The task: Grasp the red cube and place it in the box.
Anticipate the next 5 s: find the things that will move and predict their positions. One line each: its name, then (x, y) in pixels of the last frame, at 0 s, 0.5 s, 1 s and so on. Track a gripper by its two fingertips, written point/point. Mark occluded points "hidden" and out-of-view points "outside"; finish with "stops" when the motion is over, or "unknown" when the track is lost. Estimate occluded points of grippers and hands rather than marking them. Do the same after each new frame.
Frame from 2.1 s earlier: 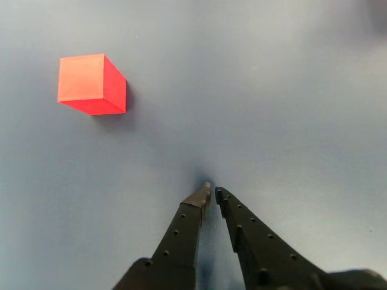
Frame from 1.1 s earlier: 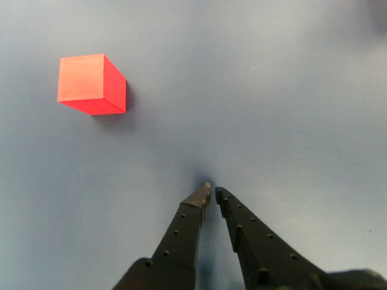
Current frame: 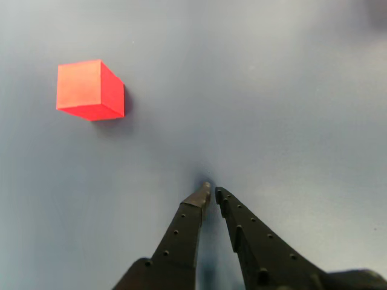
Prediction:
red cube: (91, 91) (108, 135) (149, 166) (181, 153) (190, 144) (189, 143) (194, 161) (193, 173) (186, 179) (182, 189) (190, 190)
black gripper: (207, 184)/(218, 188) (206, 184)/(218, 188) (206, 184)/(218, 188) (189, 182)/(218, 188) (157, 182)/(218, 188) (131, 185)/(218, 188) (119, 188)/(218, 188) (115, 189)/(218, 188) stops

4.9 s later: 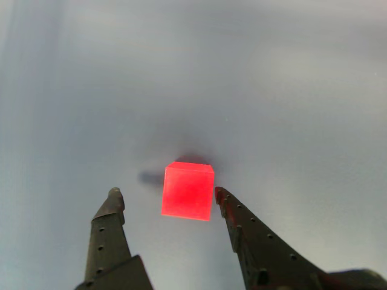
red cube: (189, 190) (194, 189) (193, 189) (193, 189) (195, 185) stops
black gripper: (115, 189)/(218, 188) (115, 189)/(218, 188) (115, 189)/(218, 188) (140, 184)/(218, 188) (167, 181)/(220, 188) stops

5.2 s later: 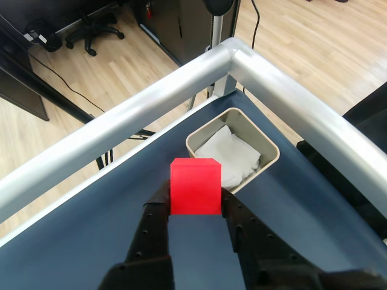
red cube: (195, 185) (195, 185) (195, 185) (195, 185) (195, 185) (197, 182) (198, 177) (193, 182) (193, 182) (241, 156) (270, 141)
black gripper: (167, 181)/(220, 188) (167, 181)/(220, 188) (167, 181)/(220, 188) (167, 181)/(220, 188) (167, 181)/(220, 188) (147, 184)/(219, 188) (105, 192)/(218, 188) (102, 193)/(218, 188) (124, 188)/(218, 188) (175, 185)/(218, 188) (206, 184)/(218, 188)

